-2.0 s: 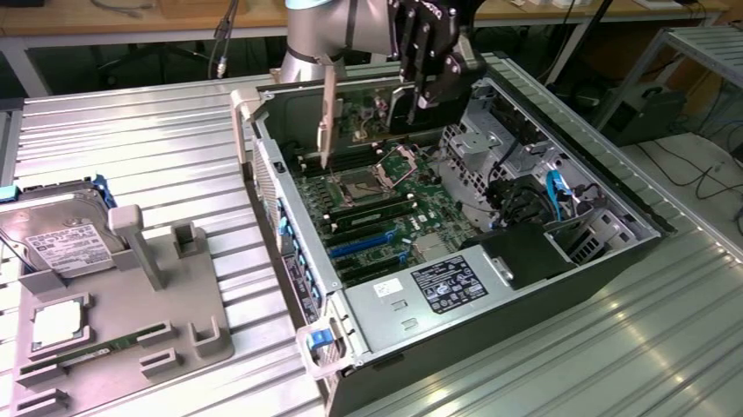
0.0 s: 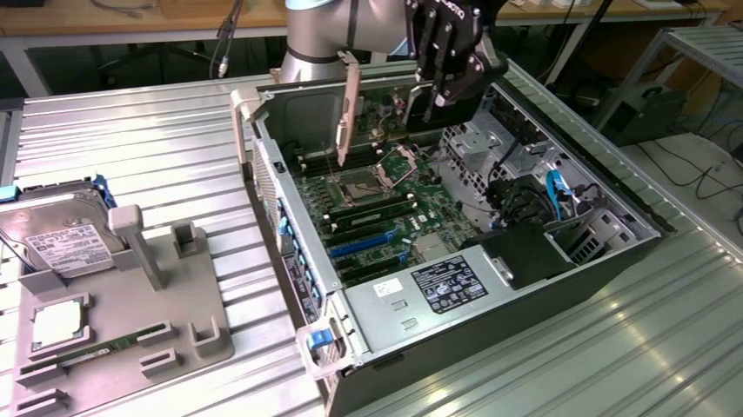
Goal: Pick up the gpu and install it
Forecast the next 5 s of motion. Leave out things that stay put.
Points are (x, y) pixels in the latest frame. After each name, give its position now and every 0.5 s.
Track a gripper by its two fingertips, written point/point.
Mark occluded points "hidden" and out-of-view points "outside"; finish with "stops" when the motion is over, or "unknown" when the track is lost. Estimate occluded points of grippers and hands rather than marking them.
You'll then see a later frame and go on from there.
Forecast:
graphics card with metal bracket: (410, 105) (410, 105) (410, 107) (410, 109) (409, 111) (408, 115) (406, 120) stops
gripper: (424, 107)/(432, 118) (424, 108)/(433, 118) (424, 109)/(432, 120) (423, 110)/(432, 121) (422, 113)/(431, 123) (421, 116)/(430, 127) (420, 122)/(428, 132) stops

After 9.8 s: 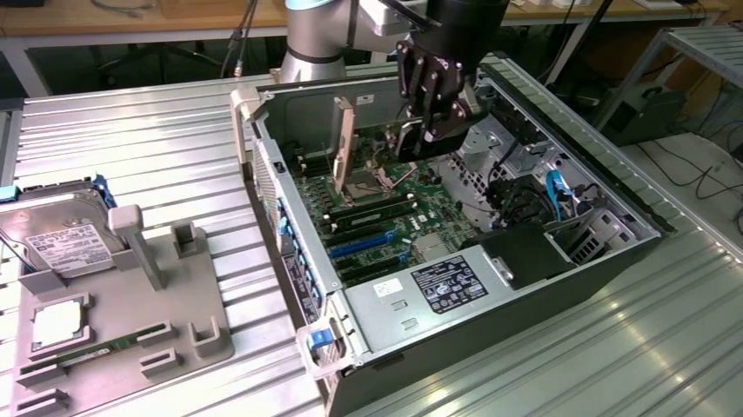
graphics card with metal bracket: (402, 139) (402, 141) (402, 143) (402, 145) (402, 148) (401, 153) (400, 158) (399, 163) (397, 168) (393, 172) (390, 176)
gripper: (414, 139)/(422, 150) (414, 141)/(422, 152) (414, 143)/(422, 154) (414, 147)/(422, 157) (415, 148)/(423, 158) (415, 151)/(423, 161) (414, 156)/(421, 167) (412, 161)/(420, 172) (410, 167)/(417, 177) (406, 170)/(413, 180) (401, 173)/(408, 183)

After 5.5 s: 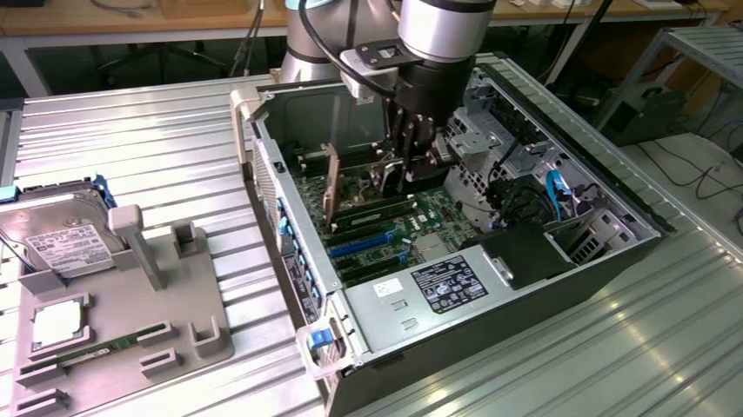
graphics card with metal bracket: (387, 180) (385, 183) (383, 186) (381, 189) (377, 193) (375, 197) (376, 200) (375, 204) (373, 208) (371, 212) (369, 216)
gripper: (399, 177)/(405, 187) (395, 179)/(402, 189) (392, 184)/(398, 194) (392, 186)/(398, 196) (389, 189)/(395, 199) (385, 191)/(391, 201) (387, 195)/(393, 205) (384, 199)/(390, 209) (381, 204)/(387, 215) stops

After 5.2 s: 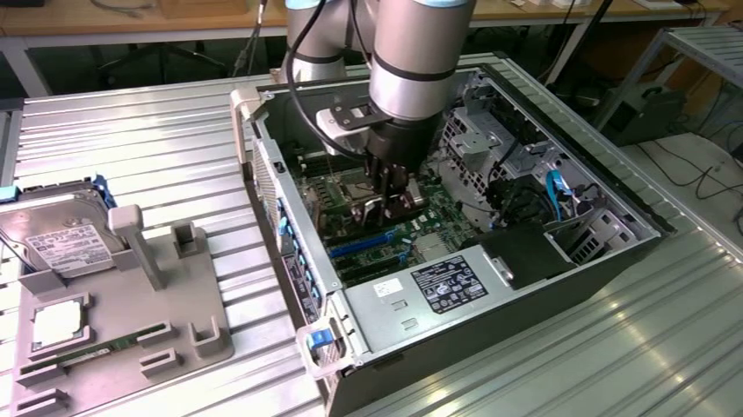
graphics card with metal bracket: (368, 218) (366, 221) (364, 225) (362, 228) (362, 230) stops
gripper: (380, 210)/(386, 220) (377, 212)/(383, 223) (376, 216)/(382, 227) (372, 219)/(378, 229) (371, 222)/(376, 232) (370, 224)/(375, 234) stops

